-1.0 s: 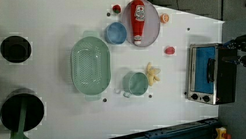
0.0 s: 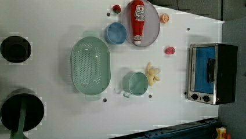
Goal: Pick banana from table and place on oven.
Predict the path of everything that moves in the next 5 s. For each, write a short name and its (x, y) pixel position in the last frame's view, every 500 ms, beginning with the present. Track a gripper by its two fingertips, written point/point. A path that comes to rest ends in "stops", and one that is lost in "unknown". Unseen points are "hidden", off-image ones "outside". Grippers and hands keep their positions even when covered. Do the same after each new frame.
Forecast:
yellow peeled toy banana: (152, 74) (152, 74) (152, 74) (152, 74) (153, 74) (157, 72) (183, 68) (228, 72) (243, 77) stops
black robot gripper: outside (183, 69)/(194, 82) (161, 71)/(172, 82) (147, 73)/(157, 82) (147, 76)/(150, 82) (149, 75)/(153, 79) (173, 71)/(177, 76) (219, 76)/(224, 82) (240, 79)/(244, 84) stops

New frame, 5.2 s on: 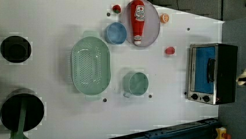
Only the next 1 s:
yellow peeled toy banana: (243, 78) (235, 75) (229, 72)

